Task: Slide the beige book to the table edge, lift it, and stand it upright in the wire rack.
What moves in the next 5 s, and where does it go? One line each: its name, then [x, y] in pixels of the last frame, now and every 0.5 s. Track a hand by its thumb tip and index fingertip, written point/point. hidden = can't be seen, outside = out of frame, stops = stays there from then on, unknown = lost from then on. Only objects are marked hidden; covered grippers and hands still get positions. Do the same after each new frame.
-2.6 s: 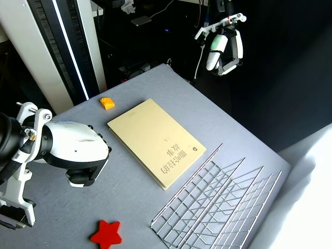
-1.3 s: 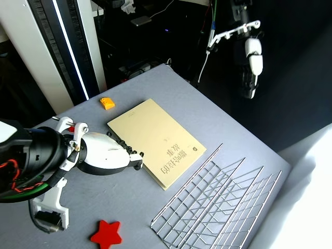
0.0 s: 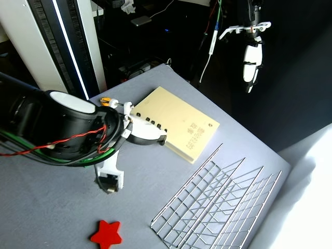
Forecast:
beige book: [174, 125] [179, 119] [183, 115] [188, 108] [191, 105] [193, 103] [195, 101] [197, 99] stops
left robot hand: [153, 140]/[162, 143] [156, 132]/[166, 135] [160, 126]/[170, 129] [163, 115]/[173, 118] [166, 110]/[175, 114] [169, 107]/[178, 111] [171, 104]/[180, 108] [173, 102]/[182, 105] [175, 100]/[184, 103] [177, 98]/[186, 102] [176, 101]/[185, 105]
right robot hand: [247, 80]/[248, 91] [254, 79]/[256, 94] [253, 77]/[259, 96] [259, 79]/[255, 95] [259, 79]/[252, 93] [257, 80]/[249, 92] [256, 81]/[248, 91] [256, 81]/[250, 91] [248, 81]/[252, 90] stops

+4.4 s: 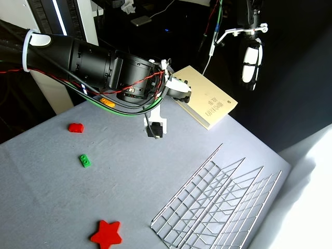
beige book: [199, 98] [199, 98] [199, 98] [199, 98] [199, 98] [199, 98] [198, 97] [196, 96] [196, 95] [204, 93] [229, 92]
left robot hand: [177, 98]/[187, 101] [176, 100]/[185, 104] [169, 110]/[179, 115] [155, 125]/[169, 131] [139, 131]/[158, 137] [118, 136]/[142, 142] [110, 137]/[135, 142] stops
right robot hand: [246, 81]/[252, 89] [246, 82]/[252, 89] [242, 89]/[250, 98] [241, 93]/[249, 105] [231, 93]/[243, 106] [224, 97]/[235, 110] [218, 99]/[228, 109] [213, 98]/[223, 106] [211, 97]/[222, 105] [217, 95]/[230, 103] [233, 88]/[249, 97]

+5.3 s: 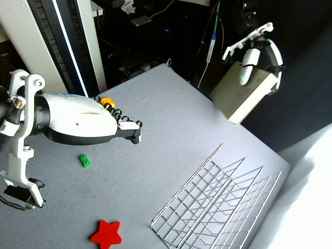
beige book: [243, 92] [276, 73] [280, 63] [278, 56] [275, 49] [282, 61] [290, 77] [269, 76] [255, 94] [252, 110] [246, 120]
left robot hand: [110, 136]/[136, 142] [109, 138]/[135, 142] [102, 159]/[127, 165] [93, 185]/[119, 193] [85, 211]/[110, 221] [76, 222]/[100, 233] [67, 230]/[90, 241] [66, 234]/[89, 245] [66, 234]/[89, 245] [67, 232]/[90, 243] [67, 231]/[91, 243]
right robot hand: [243, 84]/[261, 93] [272, 59]/[299, 68] [278, 42]/[306, 57] [278, 26]/[304, 50] [278, 11]/[303, 42] [282, 24]/[308, 59] [287, 44]/[314, 81] [262, 65]/[280, 91] [249, 80]/[265, 107] [245, 93]/[260, 123] [241, 101]/[255, 132]

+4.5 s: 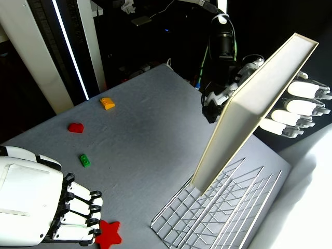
beige book: [252, 110] [246, 120] [241, 131] [233, 144] [224, 154] [220, 159] [217, 161] [216, 160] [216, 161] [215, 164] [215, 164]
left robot hand: [67, 232]/[90, 243] [67, 231]/[91, 243] [69, 228]/[93, 240] [71, 225]/[96, 237] [75, 223]/[100, 235] [81, 219]/[105, 230] [83, 216]/[107, 228] [83, 214]/[108, 225] [83, 212]/[108, 223] [83, 206]/[108, 217] [89, 189]/[116, 200]
right robot hand: [245, 93]/[260, 123] [241, 101]/[255, 132] [236, 110]/[251, 142] [229, 123]/[245, 153] [220, 133]/[235, 160] [218, 139]/[234, 165] [215, 141]/[232, 167] [215, 139]/[234, 169] [230, 120]/[250, 175] [263, 83]/[282, 167] [277, 62]/[306, 136]

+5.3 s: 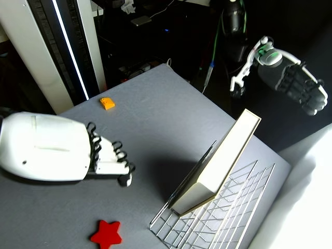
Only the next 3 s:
left robot hand: [96, 173]/[126, 184] [100, 146]/[131, 155] [88, 118]/[114, 133] [94, 108]/[111, 114] [100, 97]/[109, 95] [102, 89]/[112, 87] [104, 85]/[114, 82]
right robot hand: [275, 60]/[312, 113] [237, 51]/[279, 78] [219, 47]/[227, 66] [199, 47]/[197, 59] [178, 47]/[167, 51] [172, 50]/[161, 53] [169, 52]/[158, 54]

